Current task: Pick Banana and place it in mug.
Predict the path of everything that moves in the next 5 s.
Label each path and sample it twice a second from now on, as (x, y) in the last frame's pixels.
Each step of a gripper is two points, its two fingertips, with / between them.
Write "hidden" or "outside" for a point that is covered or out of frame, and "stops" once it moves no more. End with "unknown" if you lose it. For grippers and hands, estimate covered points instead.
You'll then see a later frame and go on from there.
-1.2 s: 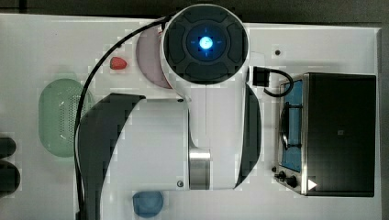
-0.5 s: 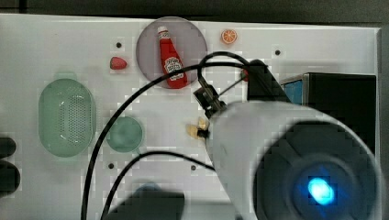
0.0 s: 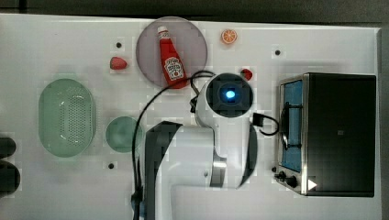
peeled yellow banana: hidden (199, 129) (199, 129) (199, 129) hidden hidden (208, 115) (167, 125) (126, 134) (125, 135) (129, 131)
gripper: (219, 139)/(200, 113) (215, 146)/(199, 124) (214, 142)/(200, 122) (208, 141)/(197, 126) (202, 136)/(195, 128) (212, 135)/(205, 126) (219, 128)/(211, 116) (160, 143)/(151, 132) (108, 151)/(100, 140) (112, 147)/(107, 137) (118, 147)/(110, 130)

